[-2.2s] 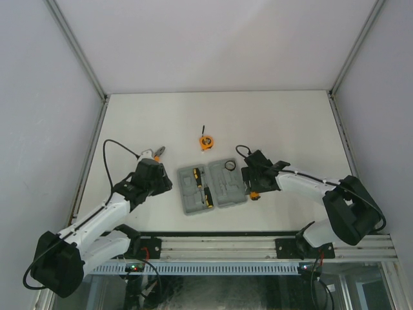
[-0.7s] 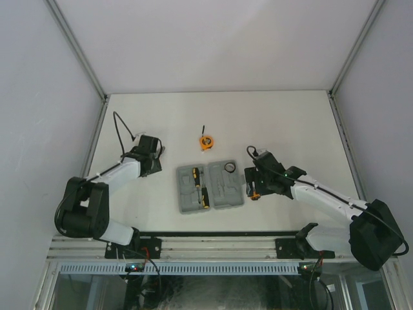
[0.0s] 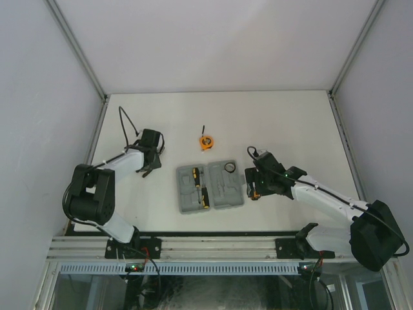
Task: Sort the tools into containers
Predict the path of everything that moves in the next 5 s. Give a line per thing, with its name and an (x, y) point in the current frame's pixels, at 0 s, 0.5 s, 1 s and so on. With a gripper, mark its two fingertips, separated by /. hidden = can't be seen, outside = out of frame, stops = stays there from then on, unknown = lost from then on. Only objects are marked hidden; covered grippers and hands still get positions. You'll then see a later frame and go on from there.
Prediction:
orange-handled pliers: (150, 161) (150, 161) (150, 161) (150, 161) (152, 157) (175, 164) (198, 172) (206, 179) (214, 186) stops
left gripper: (160, 166)/(141, 169) (161, 166)/(142, 167) (162, 167)/(145, 169) (163, 165)/(148, 167) (166, 165)/(157, 167) (183, 171)/(178, 168) (201, 178)/(198, 169) (207, 186)/(204, 177) (213, 193)/(210, 185) (215, 192)/(211, 185) (215, 191)/(212, 184)
right gripper: (248, 196)/(246, 170) (249, 198)/(247, 171) (249, 198)/(247, 171) (250, 197)/(248, 170) (249, 190)/(252, 165) (246, 186)/(242, 167) (244, 184)/(233, 170) (237, 193)/(231, 177) (228, 200)/(229, 183) (227, 199)/(227, 185) (228, 195)/(226, 187)

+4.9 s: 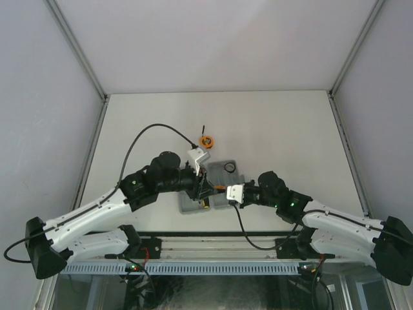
orange-handled pliers: (216, 188) (226, 172) (229, 162) (218, 161) (210, 160) (209, 171) (212, 185) (207, 181) stops
left gripper: (216, 192)/(212, 185) (201, 175)/(198, 171) (195, 162)/(192, 159) (200, 161)/(197, 157) (203, 159)/(200, 156) (203, 159)/(200, 156) (203, 161)/(200, 158) (201, 170)/(199, 163) (201, 174)/(203, 165) (204, 174)/(210, 165) (205, 173)/(211, 166)
right gripper: (227, 198)/(226, 187) (231, 188)/(229, 182) (229, 185)/(225, 181) (217, 183)/(215, 179) (208, 182)/(208, 177) (209, 181)/(209, 175) (213, 181)/(213, 173) (227, 187)/(222, 179) (236, 190)/(229, 182) (241, 190)/(234, 182) (243, 190)/(237, 182)

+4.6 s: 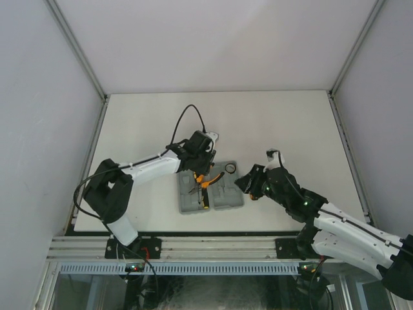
orange-handled pliers: (205, 180) (205, 180) (207, 181) (208, 182) (206, 185) (205, 187) (203, 186) (198, 185) (190, 185) (187, 187) (186, 187)
left gripper: (205, 174)/(211, 165) (205, 173)/(212, 166) (203, 173)/(210, 167) (201, 173)/(207, 168) (198, 179)/(203, 173) (196, 182)/(202, 175) (194, 182)/(200, 176) (190, 181)/(195, 176) (182, 182)/(188, 178) (179, 182)/(186, 180) (178, 179)/(185, 178)
right gripper: (242, 190)/(235, 182) (244, 190)/(237, 182) (245, 191)/(238, 183) (246, 192)/(239, 184) (237, 190)/(230, 181) (221, 186)/(214, 177) (221, 187)/(214, 178) (234, 189)/(226, 178) (239, 191)/(230, 180) stops

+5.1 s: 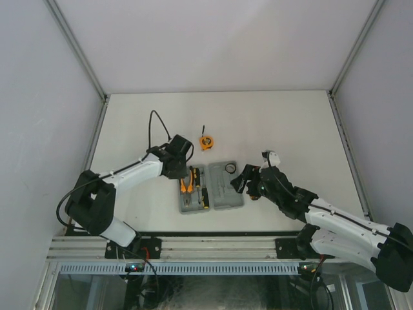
left gripper: (177, 179)/(185, 178) (175, 178)/(187, 176) (174, 173)/(184, 169) (174, 180)/(178, 172) (169, 190)/(171, 182) (166, 196)/(169, 188) stops
right gripper: (239, 192)/(230, 182) (239, 192)/(230, 182) (240, 192)/(232, 182) (227, 187)/(220, 178) (201, 182)/(195, 174) (187, 184)/(182, 177) (189, 183)/(181, 179) (190, 184)/(181, 181) (190, 183)/(180, 181) (188, 182)/(178, 180) (186, 180)/(176, 178)

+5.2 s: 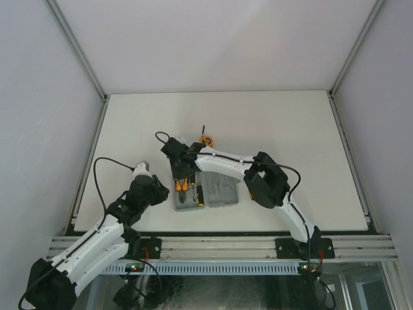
orange-handled pliers: (181, 183) (181, 184) (181, 184) (181, 184) (183, 187) (186, 191) (189, 195) stops
open grey tool case: (205, 185) (205, 185) (205, 185) (205, 185) (207, 187) (210, 192) (213, 196) stops
black and yellow screwdriver: (192, 183) (192, 183) (192, 183) (192, 183) (194, 186) (198, 190) (200, 195) stops
black and yellow screwdriver: (199, 188) (199, 188) (199, 188) (199, 188) (201, 191) (204, 195) (207, 200) stops
left gripper: (165, 198)/(168, 190) (165, 198)/(168, 190) (166, 199)/(169, 191) (166, 197)/(169, 189) (168, 193)/(171, 185) (170, 188)/(172, 181) (177, 187)/(180, 179) (181, 184)/(186, 179) (182, 184)/(188, 181) stops
right gripper: (185, 179)/(174, 177) (186, 180)/(176, 178) (192, 175)/(184, 170) (201, 173)/(195, 170) (207, 179)/(201, 178) (211, 187)/(205, 185) (213, 192)/(208, 191) stops

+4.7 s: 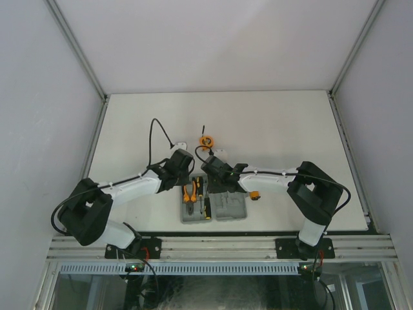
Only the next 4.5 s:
orange-handled pliers: (190, 196) (191, 198) (193, 200) (193, 200) (193, 200) (193, 199) (193, 198) (195, 197) (197, 193) (200, 193)
open grey tool case: (214, 196) (215, 198) (217, 200) (217, 200) (217, 200) (217, 200) (216, 199) (217, 199) (220, 199) (222, 200)
black and yellow screwdriver: (201, 195) (202, 197) (204, 198) (204, 198) (204, 198) (204, 198) (204, 197) (206, 197) (208, 194) (211, 194)
black and yellow screwdriver: (207, 200) (209, 202) (210, 204) (210, 204) (210, 204) (210, 204) (211, 203) (212, 202) (214, 200) (216, 200)
left gripper: (183, 185)/(190, 183) (183, 187)/(189, 183) (183, 188)/(189, 183) (184, 193)/(190, 190) (185, 195)/(190, 192) (185, 195)/(191, 192) (186, 193)/(193, 191) (188, 191)/(195, 189) (191, 189)/(198, 186) (192, 192)/(198, 189)
right gripper: (214, 192)/(208, 191) (216, 191)/(210, 190) (218, 190)/(212, 189) (214, 192)/(207, 190) (208, 194)/(201, 192) (206, 194)/(199, 192) (206, 193)/(200, 191) (208, 192)/(202, 190) (211, 191)/(205, 189) (214, 192)/(208, 190)

